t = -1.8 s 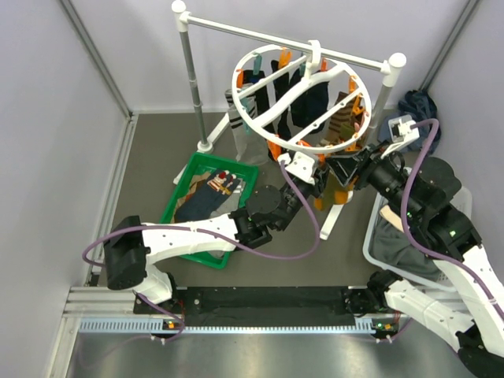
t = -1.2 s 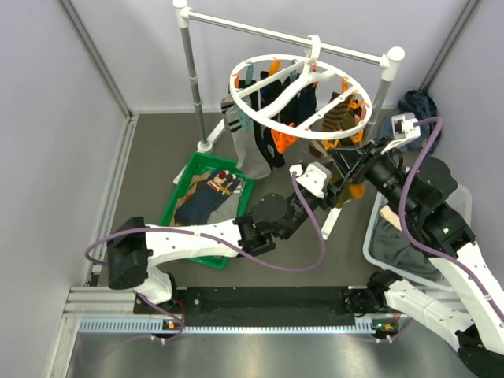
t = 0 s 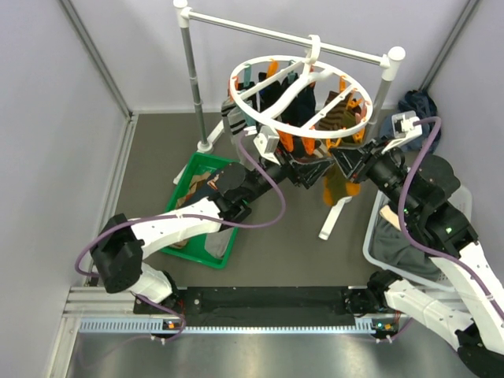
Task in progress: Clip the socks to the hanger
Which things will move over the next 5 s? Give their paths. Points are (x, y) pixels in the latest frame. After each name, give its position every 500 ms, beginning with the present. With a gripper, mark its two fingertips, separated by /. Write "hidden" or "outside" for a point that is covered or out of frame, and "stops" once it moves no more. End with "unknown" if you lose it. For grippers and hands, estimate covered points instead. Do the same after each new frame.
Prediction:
olive sock with orange toe: (339, 179) (342, 177) (339, 180) (341, 176) (342, 173) stops
robot's left gripper: (321, 142)/(334, 159) (331, 150)/(334, 154) (331, 149)/(333, 152) (335, 155)/(338, 157) (340, 152)/(344, 155) (342, 152)/(346, 155) (342, 152)/(346, 155) (329, 164)/(349, 180) (279, 176)/(304, 188) (210, 182)/(226, 180) (209, 177)/(218, 176)
robot's right gripper: (332, 147)/(335, 146) (333, 146)/(335, 146) (332, 146)/(336, 145) (332, 143)/(346, 140) (335, 140)/(350, 138) (338, 140)/(354, 138) (344, 137)/(348, 136) (342, 135)/(347, 135) stops

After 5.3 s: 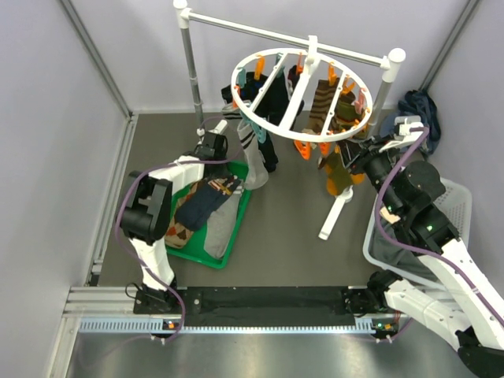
navy Santa sock: (206, 201) (205, 200) (203, 200) (208, 190) (246, 203) (289, 197) (309, 184) (314, 184) (314, 184) (319, 181) (318, 184)
robot's left gripper: (219, 175)/(227, 174) (223, 175)/(223, 175) (214, 172)/(214, 172) (203, 167)/(203, 167) (253, 186)/(253, 186) (296, 186)/(296, 186) (310, 167)/(310, 167) (317, 164)/(317, 164) (320, 161)/(320, 161) (324, 159)/(324, 159) (325, 157)/(325, 157)

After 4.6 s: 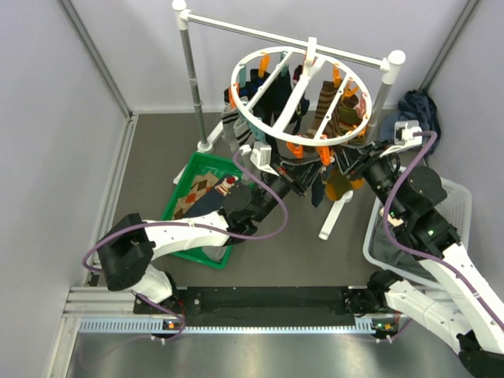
olive sock with orange toe: (343, 171) (343, 169) (347, 166) (351, 164) (350, 164) (350, 164) (350, 164) (351, 162) (351, 160) (351, 156) (351, 155)
navy Santa sock: (320, 180) (317, 186) (327, 178) (333, 180) (331, 174) (333, 180) (335, 178) (336, 178) (339, 174) stops
robot's left gripper: (324, 158)/(324, 158) (327, 157)/(327, 157) (325, 157)/(329, 159) (311, 152)/(323, 160) (308, 151)/(323, 162) (317, 149)/(324, 154) (321, 150)/(325, 153) (330, 157)/(335, 159) (334, 159)/(339, 161) (335, 160)/(339, 162) (322, 173)/(340, 185)
robot's right gripper: (335, 142)/(339, 141) (335, 142)/(339, 141) (335, 144)/(344, 143) (337, 146)/(350, 145) (349, 147)/(367, 143) (331, 155)/(347, 144) (321, 159)/(335, 148) (324, 153)/(335, 147) (333, 147)/(342, 145) (337, 143)/(341, 142) (336, 141)/(338, 141)

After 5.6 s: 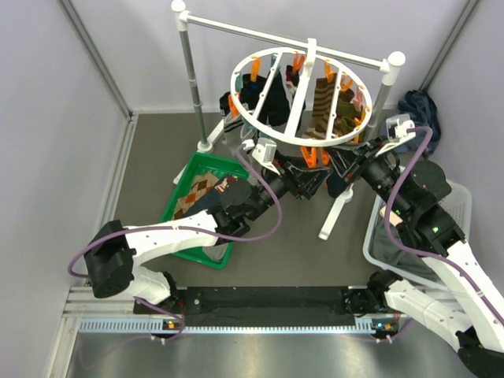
robot's left gripper: (317, 158)/(330, 167) (321, 156)/(329, 161) (326, 157)/(328, 160) (327, 158)/(329, 161) (326, 156)/(329, 158) (326, 154)/(330, 157) (327, 153)/(331, 155) (326, 151)/(331, 154) (308, 155)/(329, 169) (240, 182)/(264, 189) (212, 192)/(227, 192)
robot's right gripper: (327, 144)/(330, 144) (327, 145)/(329, 144) (327, 145)/(329, 144) (329, 147)/(333, 145) (332, 147)/(341, 145) (317, 146)/(332, 142) (318, 142)/(334, 138) (325, 138)/(328, 137) stops

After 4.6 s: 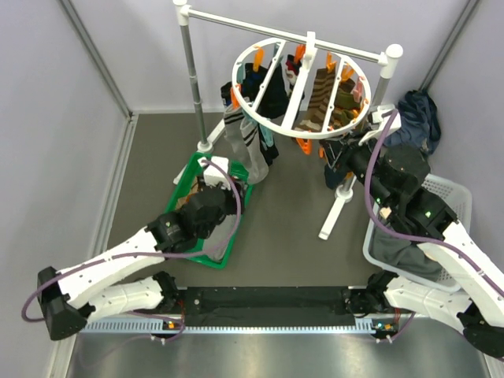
navy Santa sock: hidden (209, 202) (209, 202) (209, 202) (207, 202) (206, 199) (209, 192) (224, 188) (268, 188) (300, 179) (304, 182)
robot's left gripper: (223, 186)/(244, 190) (215, 189)/(229, 189) (227, 180)/(236, 179) (232, 178)/(232, 178) (225, 176)/(226, 176) (214, 177)/(214, 177) (201, 169)/(201, 169) (218, 165)/(218, 165) (281, 176)/(281, 176) (303, 169)/(304, 169) (306, 169)/(307, 169)
robot's right gripper: (323, 139)/(327, 138) (324, 140)/(328, 139) (326, 139)/(330, 138) (326, 140)/(330, 139) (326, 140)/(331, 139) (325, 140)/(329, 139) (318, 142)/(322, 141) (313, 143)/(316, 142) stops

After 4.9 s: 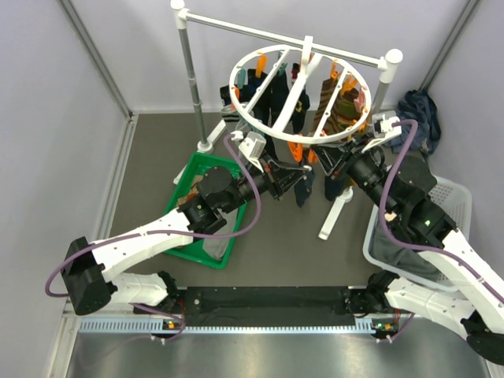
navy Santa sock: (304, 182) (303, 181) (303, 181) (305, 182) (306, 183) (311, 182) (317, 177) (313, 177) (307, 172) stops
robot's left gripper: (307, 169)/(307, 169) (307, 167)/(307, 167) (309, 166)/(309, 166) (310, 166)/(310, 166) (311, 163)/(311, 164) (315, 160)/(315, 160) (316, 158)/(316, 158) (305, 149)/(320, 162) (236, 155)/(265, 166) (164, 175)/(193, 169) (141, 195)/(170, 186)
robot's right gripper: (314, 144)/(317, 143) (313, 144)/(316, 143) (312, 143)/(315, 142) (311, 143)/(315, 142) (312, 142)/(316, 141) (312, 144)/(315, 143) (315, 152)/(331, 146) (337, 154)/(364, 148) (362, 158)/(397, 160) (380, 169)/(415, 176) (396, 186)/(428, 194)

